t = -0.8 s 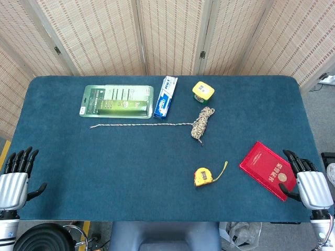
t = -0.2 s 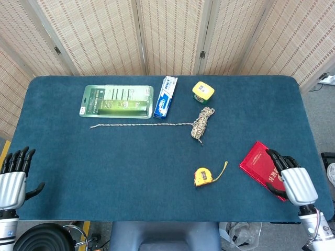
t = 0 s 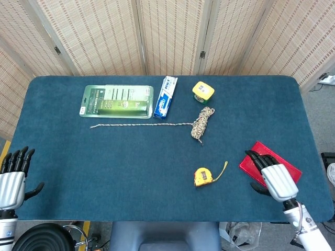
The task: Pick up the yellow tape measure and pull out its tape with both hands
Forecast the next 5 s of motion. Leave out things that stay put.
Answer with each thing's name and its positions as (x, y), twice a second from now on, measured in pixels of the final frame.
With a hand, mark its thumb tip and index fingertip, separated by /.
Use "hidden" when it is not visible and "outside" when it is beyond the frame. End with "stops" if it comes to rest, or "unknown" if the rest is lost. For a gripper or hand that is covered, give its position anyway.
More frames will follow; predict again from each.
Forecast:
yellow tape measure: (203, 177) (203, 177) (203, 177) (203, 177) (203, 176) (198, 166) (180, 154) (158, 146) (148, 146) (144, 145) (143, 145)
left hand: (43, 184)/(33, 150) (39, 185)/(28, 151) (38, 186)/(28, 152) (38, 185)/(27, 152) (39, 184)/(28, 151) (57, 171)/(51, 137) (92, 156)/(88, 121) (121, 153)/(116, 119) (130, 153)/(123, 122) (136, 153)/(128, 124) (134, 152)/(126, 124)
right hand: (251, 184)/(246, 152) (215, 187)/(199, 159) (206, 185)/(190, 162) (206, 184)/(193, 166) (206, 183)/(195, 168) (202, 174)/(192, 156) (183, 163)/(174, 143) (161, 157)/(153, 136) (151, 156)/(143, 136) (146, 155)/(139, 134) (145, 155)/(138, 134)

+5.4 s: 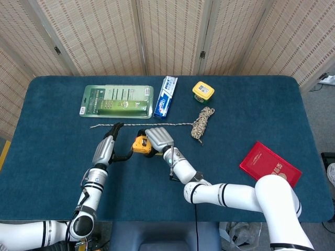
yellow tape measure: (142, 145) (142, 146) (140, 146) (138, 146) (140, 145) (141, 145) (142, 144) (143, 144) (143, 144) (148, 142) (165, 139)
left hand: (132, 151)/(123, 124) (130, 151)/(121, 125) (131, 152)/(122, 125) (133, 152)/(124, 126) (131, 149)/(122, 124) (127, 147)/(118, 124) (123, 146)/(118, 132) (118, 144)/(120, 141) (117, 143)/(119, 141) (112, 141)/(114, 139) (99, 138)/(101, 136)
right hand: (144, 155)/(138, 134) (144, 155)/(137, 135) (142, 156)/(135, 136) (141, 156)/(133, 136) (143, 155)/(135, 134) (144, 155)/(136, 134) (145, 154)/(137, 134) (146, 154)/(138, 134) (146, 154)/(139, 134) (151, 152)/(143, 132) (168, 149)/(160, 129)

